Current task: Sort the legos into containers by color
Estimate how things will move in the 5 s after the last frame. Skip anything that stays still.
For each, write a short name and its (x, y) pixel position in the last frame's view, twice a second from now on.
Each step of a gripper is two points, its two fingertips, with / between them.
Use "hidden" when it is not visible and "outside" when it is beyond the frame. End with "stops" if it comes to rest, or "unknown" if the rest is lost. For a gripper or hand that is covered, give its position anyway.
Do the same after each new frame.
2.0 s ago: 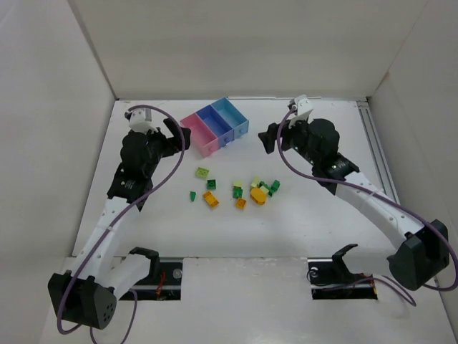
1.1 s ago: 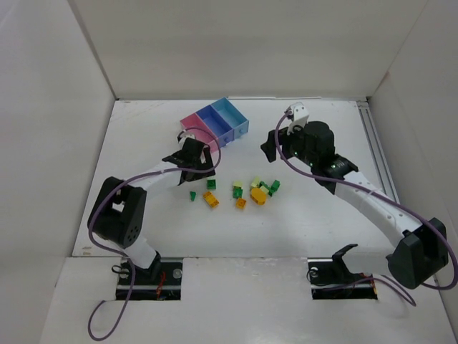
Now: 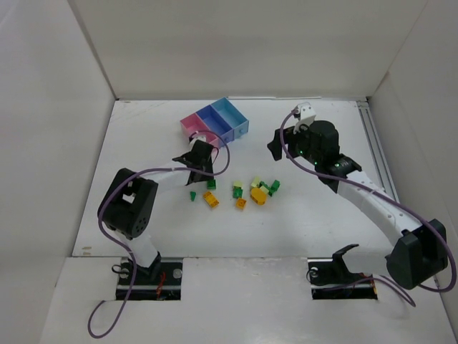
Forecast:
dark green square brick: (211, 184) (211, 184) (211, 184) (211, 184) (211, 184) (211, 184) (211, 184) hidden hidden (218, 129) (220, 129)
robot's left gripper: (199, 176)/(207, 175) (201, 164)/(206, 163) (193, 123)/(198, 122) (186, 121)/(199, 118) (169, 148)/(192, 137) (163, 202)/(182, 184) (162, 202)/(180, 184) (162, 200)/(180, 182) (169, 192)/(188, 176) (176, 184)/(196, 171) (179, 187)/(199, 175)
robot's right gripper: (268, 144)/(288, 137) (270, 143)/(290, 135) (270, 144)/(292, 136) (269, 146)/(291, 139) (233, 172)/(251, 159) (204, 183)/(220, 177) (207, 180)/(217, 178) (213, 176)/(221, 174) (212, 113)/(220, 112) (211, 118)/(222, 116) (211, 119)/(232, 113)

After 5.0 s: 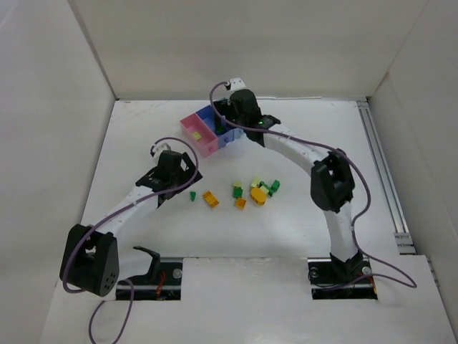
small dark green piece: (192, 196) (192, 196) hidden hidden hidden hidden hidden (215, 128) stops
robot's left gripper: (180, 187)/(199, 175) (187, 191)/(206, 180) (196, 197)/(217, 188) (188, 200)/(207, 192) (190, 198)/(197, 195) (196, 190)/(198, 189) (206, 126)/(208, 125) (211, 121)/(219, 119) (190, 136)/(213, 129) (176, 180)/(198, 170) (174, 180)/(195, 169)
robot's right gripper: (215, 120)/(236, 114) (246, 161)/(267, 153) (250, 185)/(272, 180) (248, 191)/(270, 185) (249, 191)/(271, 184) (250, 187)/(272, 180) (262, 173)/(285, 170) (268, 167)/(291, 164) (237, 166)/(259, 158) (228, 183)/(247, 177) (233, 182)/(241, 180)

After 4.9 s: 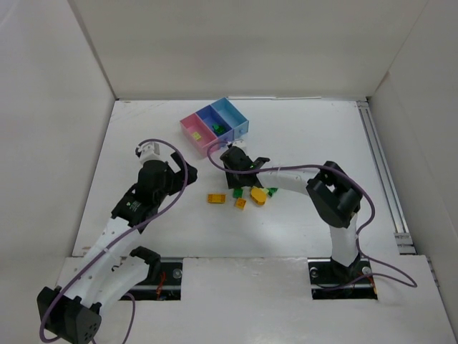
long orange brick: (216, 199) (216, 199) (216, 199) (216, 199) (216, 199) hidden (214, 201) hidden hidden (220, 134) hidden
robot's left gripper: (174, 180)/(195, 169) (175, 181)/(196, 170) (171, 181)/(192, 168) (172, 178)/(192, 165) (189, 189)/(212, 181) (200, 202)/(224, 201) (206, 198)/(227, 200) (214, 202)/(224, 203) (216, 201)/(223, 202) (215, 155)/(223, 154) (222, 95)/(229, 94)
robot's right gripper: (232, 182)/(242, 180) (232, 178)/(241, 176) (207, 133)/(215, 129) (190, 131)/(202, 125) (201, 128)/(221, 119) (249, 133)/(271, 128) (247, 135)/(268, 130) (249, 135)/(271, 130) (251, 135)/(274, 131) (267, 131)/(290, 128) (283, 128)/(307, 128)

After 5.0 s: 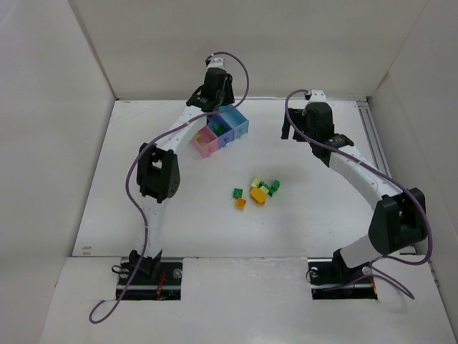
small orange square brick: (240, 204) (240, 204) (240, 204) (240, 204) hidden hidden hidden hidden (235, 121) stops
robot's left gripper: (223, 96)/(230, 95) (222, 105)/(239, 103) (204, 120)/(228, 117) (186, 185)/(209, 178) (181, 184)/(203, 176) (182, 180)/(205, 171) (186, 167)/(209, 160) (198, 167)/(221, 163) (220, 178)/(242, 181) (230, 187)/(248, 191) (235, 191)/(243, 194)
robot's right gripper: (284, 128)/(307, 129) (283, 130)/(306, 130) (251, 154)/(273, 145) (230, 207)/(245, 191) (232, 210)/(244, 197) (234, 199)/(240, 193) (226, 110)/(234, 106) (227, 114)/(235, 110) (229, 114)/(247, 105) (259, 122)/(280, 115) (264, 126)/(285, 121)

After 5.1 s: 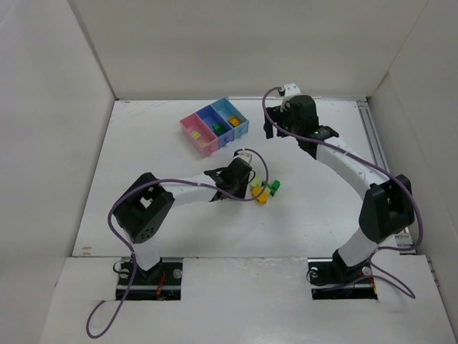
dark green rectangular brick: (275, 186) (275, 186) (275, 186) (275, 186) (275, 186) (275, 186) (276, 186) hidden hidden hidden (218, 128)
robot's left gripper: (236, 192)/(242, 194) (231, 158)/(237, 158) (218, 114)/(224, 114) (211, 122)/(228, 121) (208, 133)/(233, 133) (221, 182)/(246, 183) (221, 181)/(245, 182) (204, 183)/(228, 178) (190, 186)/(213, 177) (190, 185)/(213, 176) (230, 166)/(254, 169)
robot's right gripper: (265, 127)/(286, 121) (285, 124)/(307, 121) (308, 118)/(332, 120) (303, 128)/(327, 129) (271, 167)/(292, 166) (266, 179)/(282, 181) (273, 185)/(283, 187) (261, 158)/(267, 157) (216, 120)/(221, 119) (211, 121)/(224, 118) (281, 126)/(297, 128)

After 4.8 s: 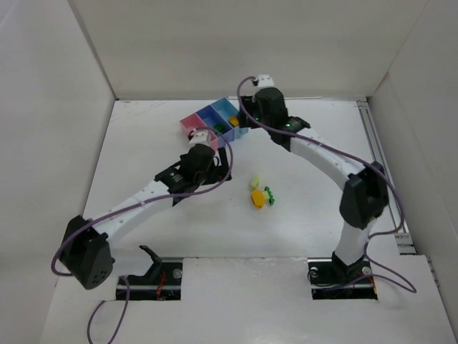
pale lime sloped brick: (255, 183) (255, 183) (255, 183) (255, 183) hidden hidden (202, 133) (204, 135) stops
robot's left gripper: (205, 173)/(230, 171) (256, 171)/(277, 178) (251, 174)/(271, 178) (250, 176)/(260, 177) (251, 182)/(256, 183) (217, 143)/(222, 142) (194, 118)/(201, 116) (183, 123)/(205, 115) (195, 155)/(219, 149) (195, 160)/(219, 154) (196, 161)/(219, 154)
robot's right gripper: (239, 116)/(254, 114) (309, 142)/(325, 146) (317, 147)/(332, 152) (312, 150)/(328, 155) (314, 150)/(330, 155) (313, 150)/(329, 153) (303, 147)/(319, 148) (283, 164)/(299, 161) (262, 186)/(274, 184) (263, 186)/(271, 184) (267, 186)/(268, 186)

